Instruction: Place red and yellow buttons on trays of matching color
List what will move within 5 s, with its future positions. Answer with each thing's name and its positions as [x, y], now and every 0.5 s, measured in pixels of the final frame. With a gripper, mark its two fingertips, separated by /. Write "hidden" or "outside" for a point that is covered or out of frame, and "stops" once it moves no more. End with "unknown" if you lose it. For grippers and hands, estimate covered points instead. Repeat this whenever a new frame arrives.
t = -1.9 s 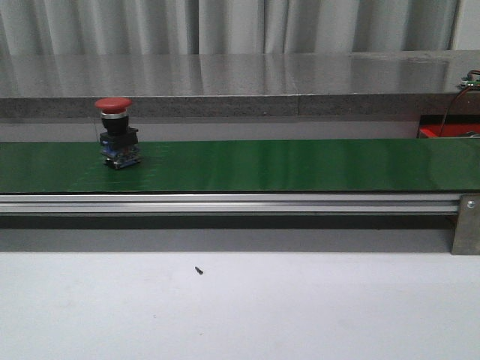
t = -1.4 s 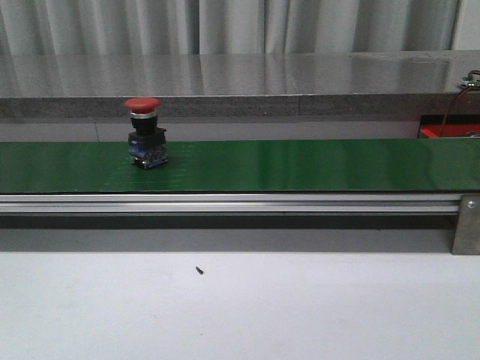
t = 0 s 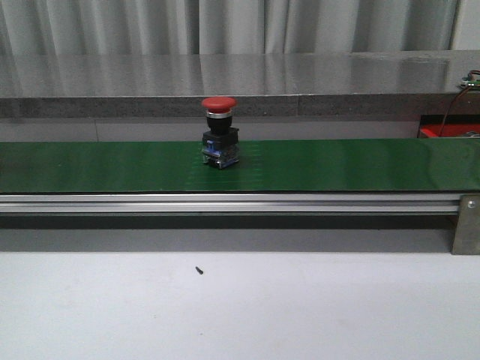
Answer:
red mushroom push button: [220, 133] [248, 132] [277, 132] [306, 132] [335, 132] [362, 131] [391, 131] [428, 110] [459, 90] hidden hidden
red push button with yellow tab: hidden hidden [18, 131] [44, 131] [71, 130] [97, 130] [124, 130] [152, 130] [181, 130] [208, 129] [233, 129]
robot's right gripper: outside outside outside outside outside outside [393, 80]/[433, 83] [408, 128]/[433, 125] outside outside outside

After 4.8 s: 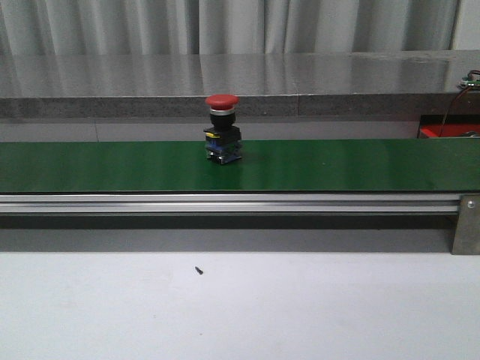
red push button with yellow tab: [223, 129] [249, 129] [276, 129] [306, 128] [334, 128] [360, 128] hidden hidden hidden hidden hidden
robot's right gripper: outside outside outside [467, 99]/outside [376, 102]/[410, 99] [356, 110]/[385, 109] [395, 82]/[416, 83] outside outside outside outside

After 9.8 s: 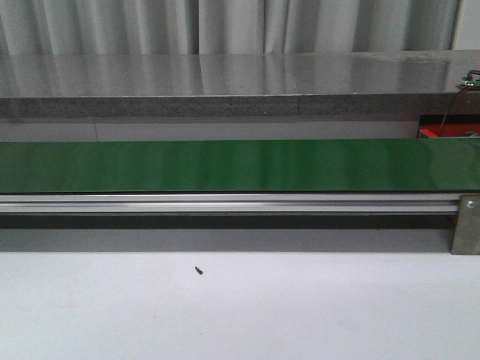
yellow mushroom push button: hidden hidden hidden hidden hidden hidden [0, 150] [12, 144] [31, 139] [60, 138] [89, 138]

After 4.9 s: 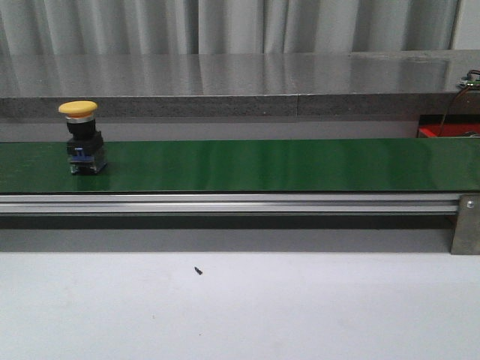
yellow mushroom push button: [83, 138] [114, 138] [144, 137] [171, 137] [199, 137] [229, 137] [261, 137] [292, 137] [318, 136] [344, 136] [373, 135]

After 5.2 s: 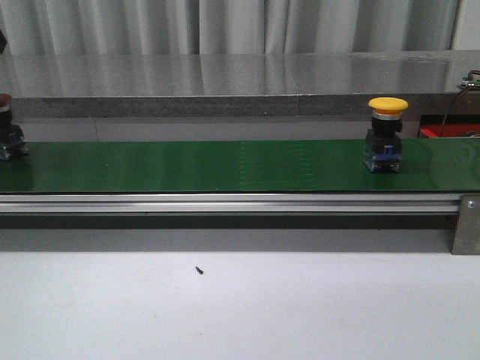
yellow mushroom push button: [385, 135] [417, 135] [449, 134] [473, 134] hidden hidden hidden hidden hidden hidden hidden
red mushroom push button: [5, 128] [30, 128] [57, 127] [83, 127] [110, 127] [136, 127] [163, 127] [192, 126] [219, 126] [246, 125] [263, 125]
robot's right gripper: outside outside outside outside [475, 123]/outside outside outside outside outside [429, 68]/[459, 73] [325, 71]/[350, 74]

